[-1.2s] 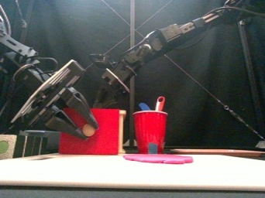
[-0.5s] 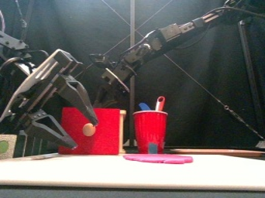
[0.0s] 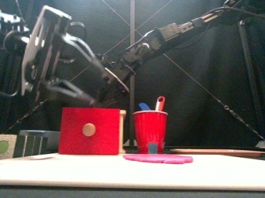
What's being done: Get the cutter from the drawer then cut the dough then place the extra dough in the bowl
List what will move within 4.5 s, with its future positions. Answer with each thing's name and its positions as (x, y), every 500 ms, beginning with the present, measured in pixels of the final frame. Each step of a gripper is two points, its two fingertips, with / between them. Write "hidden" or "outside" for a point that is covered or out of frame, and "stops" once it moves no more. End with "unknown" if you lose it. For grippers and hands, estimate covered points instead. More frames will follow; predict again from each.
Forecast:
robot's left gripper: (87, 82)/(96, 48) (86, 38)/(81, 17) (64, 36)/(60, 29) (63, 41)/(60, 35) (62, 42)/(59, 37) (62, 42)/(58, 37) (62, 43)/(59, 37) (61, 48)/(58, 43) (60, 51)/(58, 46) (59, 57)/(56, 52)
robot's right gripper: (96, 111)/(96, 111) (93, 95)/(93, 95) (100, 80)/(103, 84) (93, 87)/(99, 95) (91, 101)/(98, 106) (93, 110)/(98, 113) (93, 117)/(98, 119) (94, 118)/(97, 119) (92, 103)/(94, 104) (95, 68)/(97, 71)

